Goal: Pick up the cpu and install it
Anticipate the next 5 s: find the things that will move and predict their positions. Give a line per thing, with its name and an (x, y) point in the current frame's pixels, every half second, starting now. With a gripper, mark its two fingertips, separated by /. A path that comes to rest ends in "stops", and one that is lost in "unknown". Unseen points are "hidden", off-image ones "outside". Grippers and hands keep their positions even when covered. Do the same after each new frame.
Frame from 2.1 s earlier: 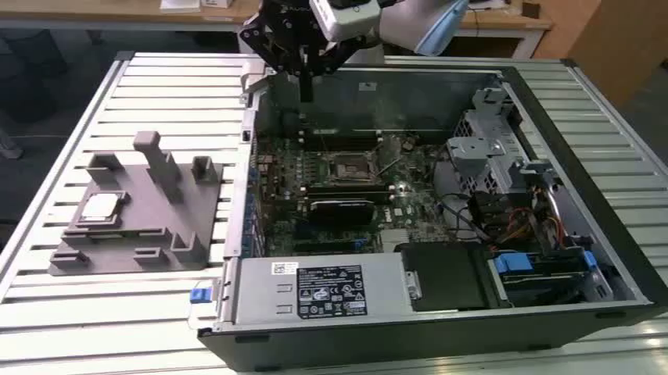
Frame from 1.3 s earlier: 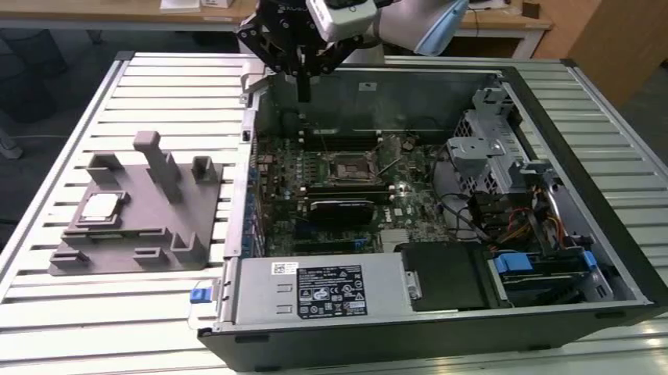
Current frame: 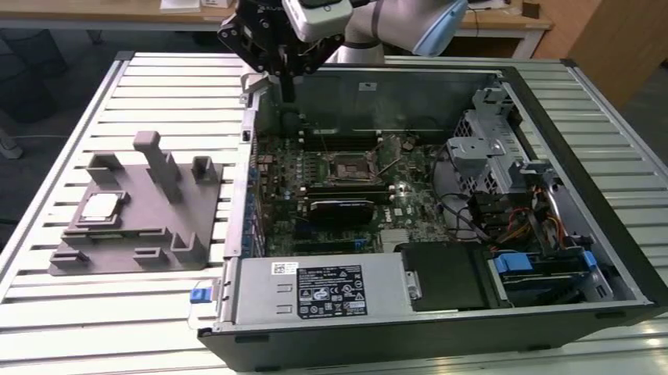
gripper: (292, 108)/(291, 108) (287, 108)/(286, 108) (282, 108)/(282, 108) (278, 109)/(278, 109) (274, 109)/(274, 109) (270, 109)/(270, 109) (267, 109)/(266, 109) (263, 109)/(262, 109) (259, 109)/(259, 109) (255, 109)/(255, 109) (251, 109)/(250, 109)

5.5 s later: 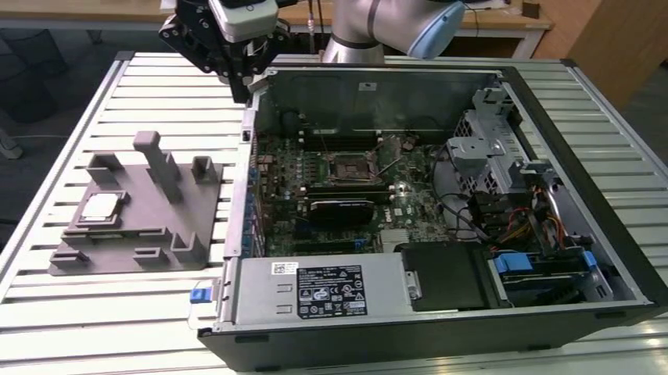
gripper: (247, 109)/(246, 109) (242, 109)/(242, 109) (238, 109)/(237, 109) (234, 110)/(233, 110) (230, 110)/(229, 110) (226, 110)/(225, 110) (222, 110)/(221, 110) (217, 110)/(216, 110) (212, 110)/(211, 110) (206, 111)/(205, 111) (200, 111)/(200, 111)

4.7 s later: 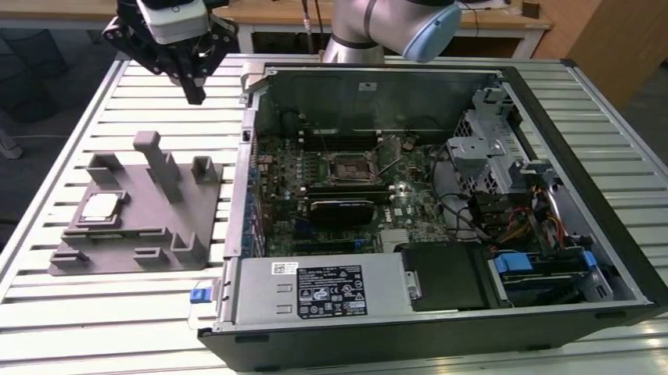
gripper: (204, 111)/(203, 111) (198, 111)/(198, 111) (192, 111)/(192, 111) (186, 111)/(186, 111) (181, 111)/(180, 111) (174, 111)/(174, 111) (168, 111)/(168, 111) (161, 111)/(161, 111) (152, 111)/(152, 111) (145, 112)/(145, 112) (139, 112)/(139, 112)

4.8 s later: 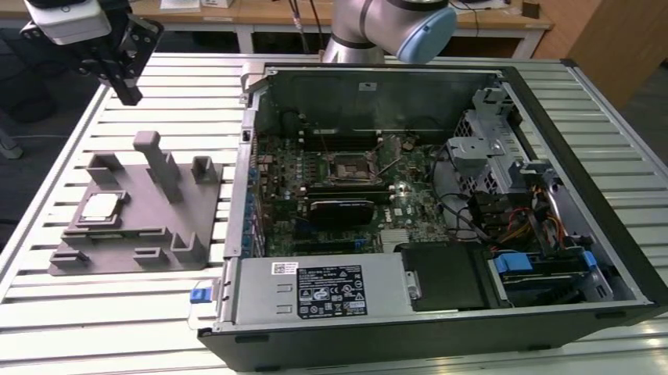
gripper: (142, 112)/(141, 112) (136, 112)/(135, 112) (130, 112)/(129, 112) (123, 113)/(123, 113) (117, 113)/(117, 113) (111, 113)/(110, 113) (104, 113)/(103, 113) (94, 114)/(94, 114) (89, 114)/(89, 114) (81, 114)/(81, 114) (74, 115)/(73, 115)

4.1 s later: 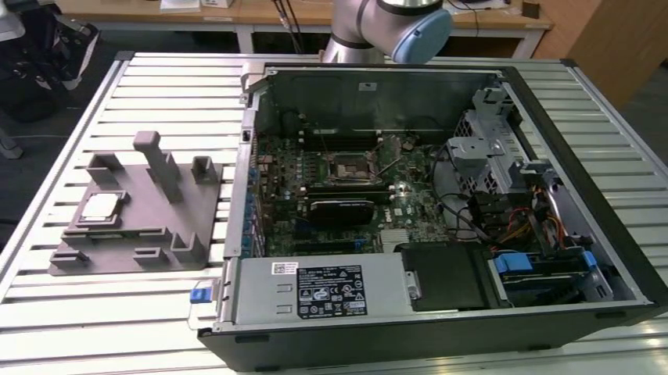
gripper: (88, 114)/(87, 114) (80, 114)/(79, 114) (72, 115)/(72, 115) (62, 115)/(61, 115) (51, 115)/(51, 115) (42, 116)/(41, 116) (33, 116)/(33, 116) (28, 117)/(27, 117) (22, 117)/(22, 117) (14, 118)/(14, 118) (15, 126)/(14, 126)

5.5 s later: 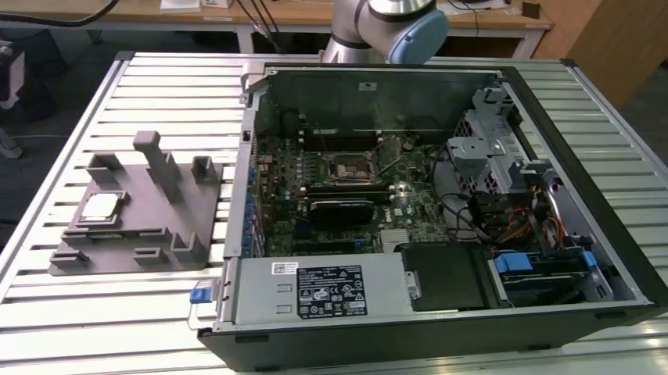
gripper: (28, 132)/(22, 132) (50, 137)/(30, 137) (63, 140)/(28, 141) (71, 145)/(30, 146) (77, 150)/(37, 151) (81, 154)/(42, 156) (85, 159)/(47, 161) (89, 164)/(51, 165) (93, 169)/(56, 170) (96, 173)/(60, 175) (100, 177)/(64, 179)

